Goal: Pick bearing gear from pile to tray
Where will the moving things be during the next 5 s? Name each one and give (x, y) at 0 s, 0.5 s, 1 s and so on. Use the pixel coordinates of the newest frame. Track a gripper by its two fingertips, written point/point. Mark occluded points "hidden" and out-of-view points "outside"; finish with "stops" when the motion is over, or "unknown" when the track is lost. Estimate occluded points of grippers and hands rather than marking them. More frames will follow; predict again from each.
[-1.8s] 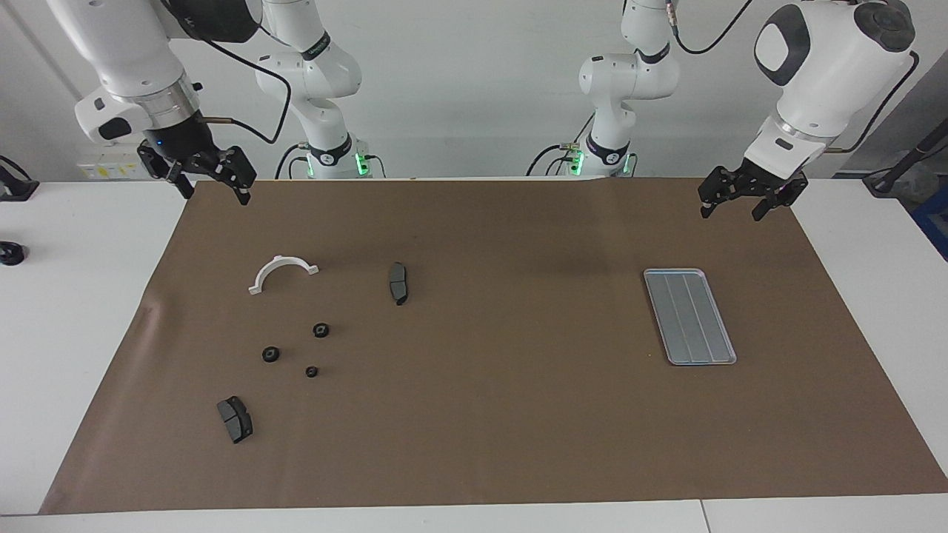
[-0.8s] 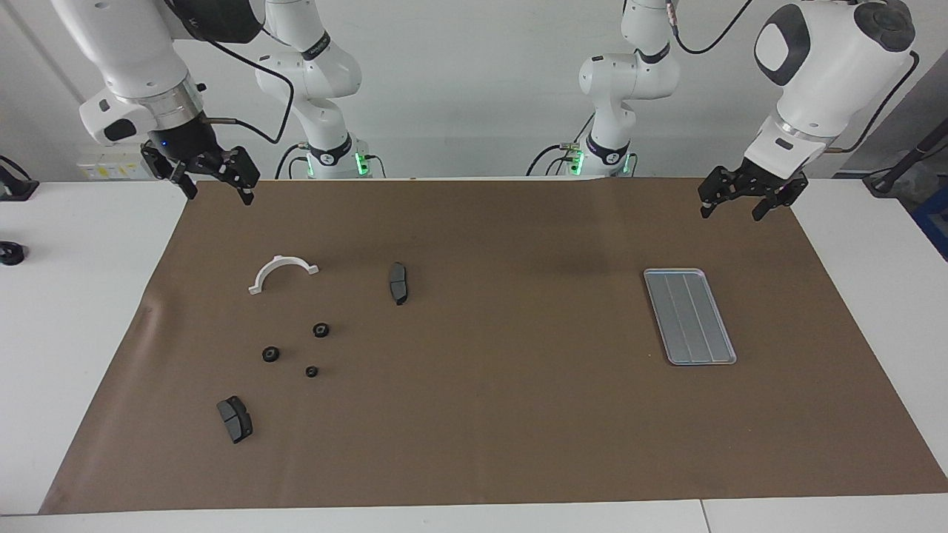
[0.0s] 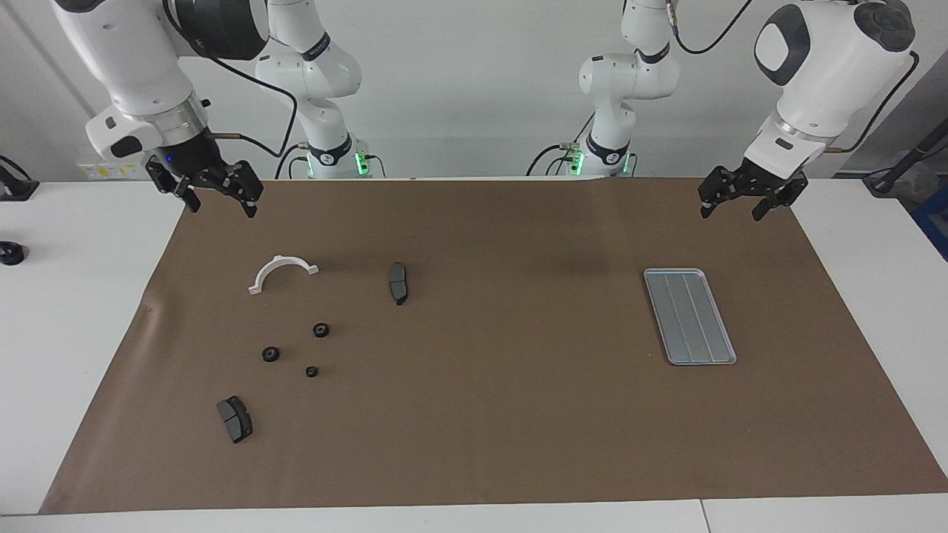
small black bearing gear: (311, 372) (311, 372) (311, 372) (311, 372) (311, 372) (311, 372) (311, 372) (344, 357) (423, 341) (497, 327) (495, 333)
robot's right gripper: (198, 209)/(251, 214) (243, 317)/(292, 319) (279, 375)/(325, 375) (298, 378)/(332, 377) (298, 375)/(328, 372) (299, 374)/(321, 372) (304, 373)/(315, 373) (330, 361)/(341, 361) (453, 327)/(464, 328) (492, 328)/(503, 329) (478, 328)/(510, 331)

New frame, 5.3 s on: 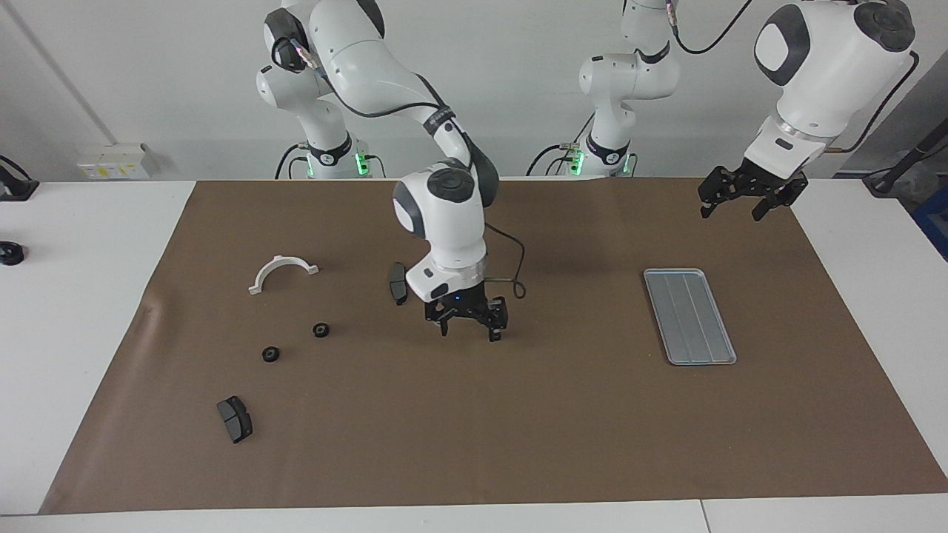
small black bearing gear: (496, 335) (496, 335) (496, 335) (496, 335) (496, 335) (496, 335) (496, 335) (496, 335) (496, 335) (499, 337) (526, 341)
black bearing gear: (271, 354) (271, 354) (271, 354) (271, 354) (271, 354) (272, 354) (278, 351) (299, 340) (324, 332) (332, 330) (372, 322)
robot's left gripper: (707, 213)/(756, 215) (706, 213)/(755, 215) (658, 221)/(708, 226) (561, 260)/(608, 264) (510, 304)/(554, 308) (491, 335)/(533, 340) (483, 333)/(524, 339) (477, 334)/(516, 338) (483, 339)/(511, 342) (492, 341)/(502, 342) (511, 345)/(522, 346)
robot's right gripper: (446, 334)/(490, 339) (313, 362)/(361, 359) (248, 362)/(294, 351) (247, 358)/(290, 346) (258, 358)/(285, 350) (263, 359)/(280, 354) (266, 360)/(282, 356) (295, 341)/(312, 338) (318, 336)/(335, 333) (320, 335)/(337, 333) (357, 328)/(374, 326)

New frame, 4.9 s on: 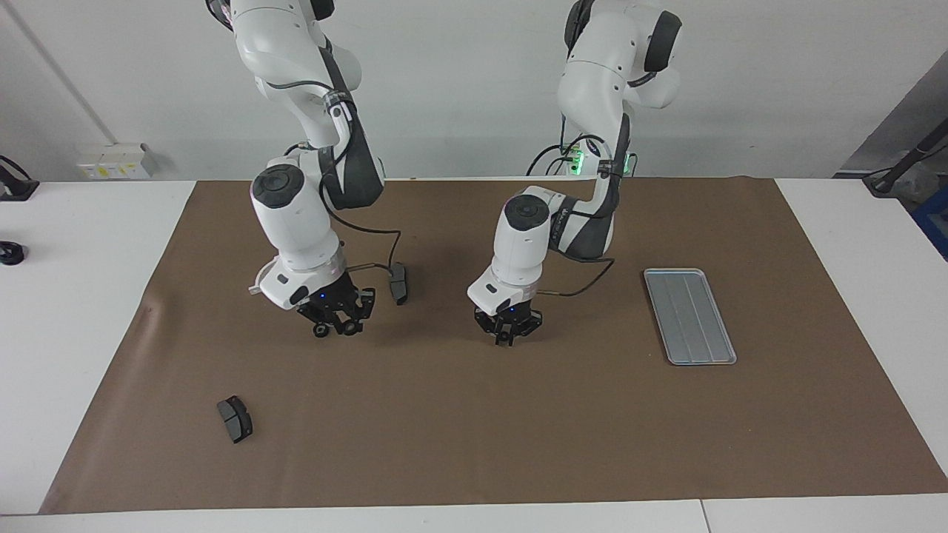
small black bearing gear: (504, 339) (579, 346) (672, 346) (704, 330) (700, 321) (694, 317) stops
black bearing gear: (350, 327) (427, 311) (487, 317) (494, 327) stops
robot's left gripper: (498, 342)/(509, 343) (570, 350)/(582, 350) (668, 352)/(680, 351) (705, 335)/(716, 335) (693, 321)/(703, 321) (692, 322)/(705, 322) (680, 318)/(720, 319) (618, 315)/(661, 321) (524, 313)/(566, 318) (492, 330)/(533, 336) (482, 326)/(522, 332)
robot's right gripper: (342, 331)/(359, 329) (418, 315)/(435, 314) (487, 317)/(503, 318) (485, 326)/(503, 327) (442, 334)/(485, 338) (329, 338)/(376, 336) (293, 333)/(335, 319) (299, 329)/(338, 315) (305, 331)/(334, 321) stops

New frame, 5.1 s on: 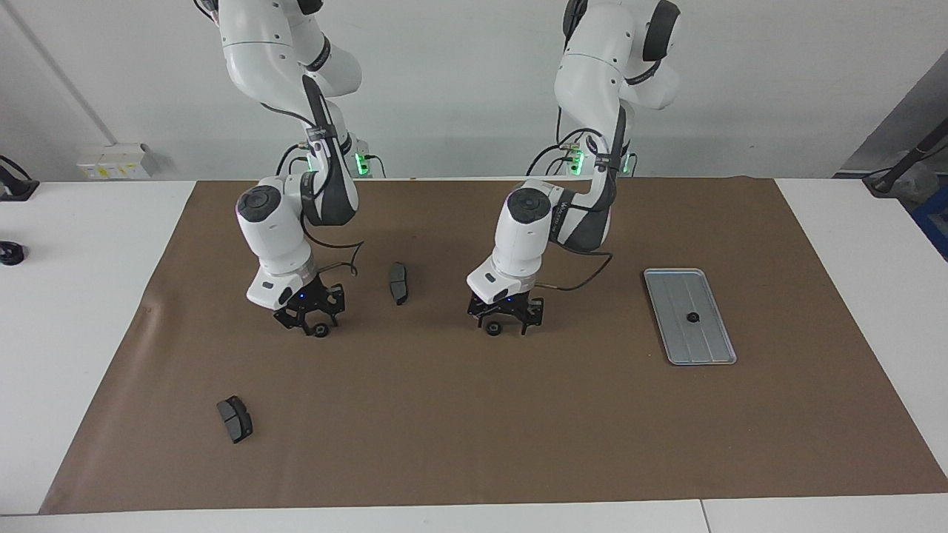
black bearing gear: (493, 329) (494, 329) (502, 329) (505, 332) (578, 332) (666, 326) (675, 325) (686, 332) stops
black bearing gear: (320, 330) (320, 330) (339, 326) (388, 315) (458, 309) (475, 323) stops
robot's left gripper: (481, 326)/(520, 332) (485, 328)/(515, 333) (491, 331)/(507, 333) (496, 333)/(511, 335) (565, 334)/(582, 335) (660, 328)/(677, 330) (665, 327)/(681, 329) (683, 334)/(699, 335) (676, 335)/(703, 336) (659, 328)/(703, 333) (591, 311)/(637, 318)
robot's right gripper: (309, 333)/(334, 324) (313, 333)/(328, 328) (317, 335)/(333, 330) (379, 318)/(396, 315) (451, 311)/(466, 309) (469, 321)/(486, 320) (415, 332)/(458, 331) (313, 316)/(361, 318) (203, 261)/(256, 265) (186, 198)/(241, 202) (197, 201)/(251, 203)

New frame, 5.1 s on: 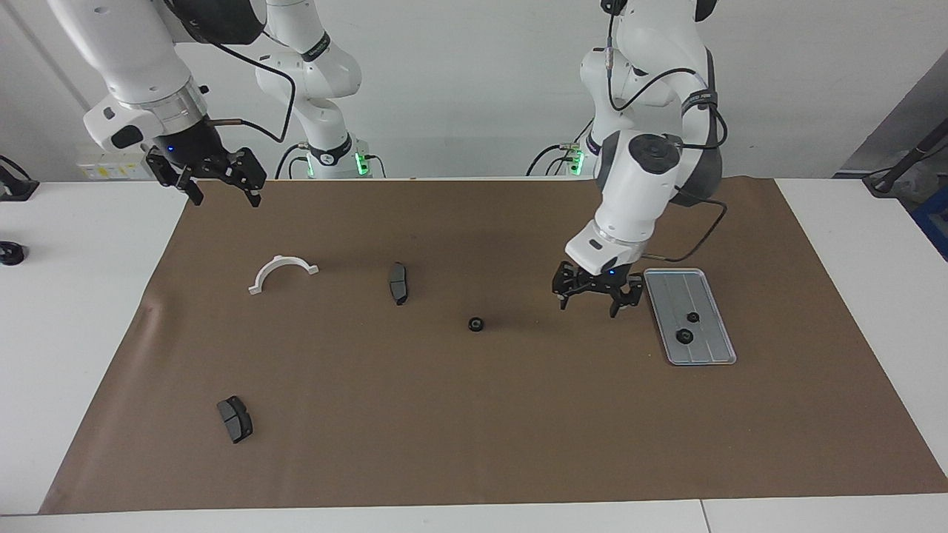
black bearing gear: (476, 324) (476, 324) (476, 324) (476, 324) (477, 324) (484, 324) (496, 321) (509, 318) (567, 307) (633, 292) (657, 286)
robot's left gripper: (567, 307)/(612, 314) (488, 314)/(530, 318) (470, 319)/(511, 323) (460, 324)/(501, 326) (462, 326)/(502, 328) (473, 330)/(492, 331) (476, 331)/(491, 332) (494, 327)/(510, 328) (559, 313)/(574, 313) (634, 298)/(649, 299) (650, 292)/(664, 293)

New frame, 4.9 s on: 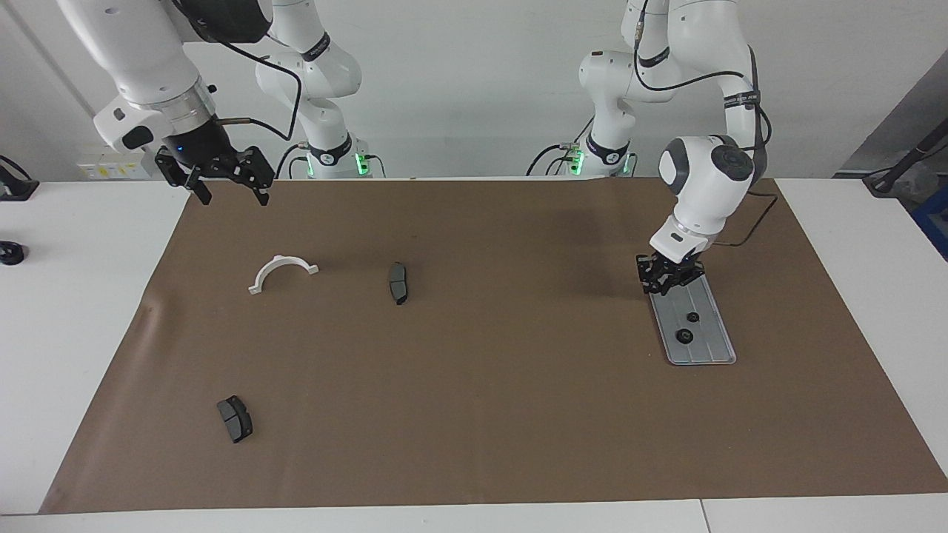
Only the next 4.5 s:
black bearing gear: (653, 286) (666, 286) stops
robot's left gripper: (647, 292)/(662, 293) (668, 293)/(682, 294) (669, 292)/(683, 293) (663, 291)/(689, 292) (665, 291)/(705, 293) (689, 269)/(733, 273) (724, 231)/(774, 235) (724, 229)/(775, 233) (725, 218)/(777, 222) (739, 201)/(792, 204)

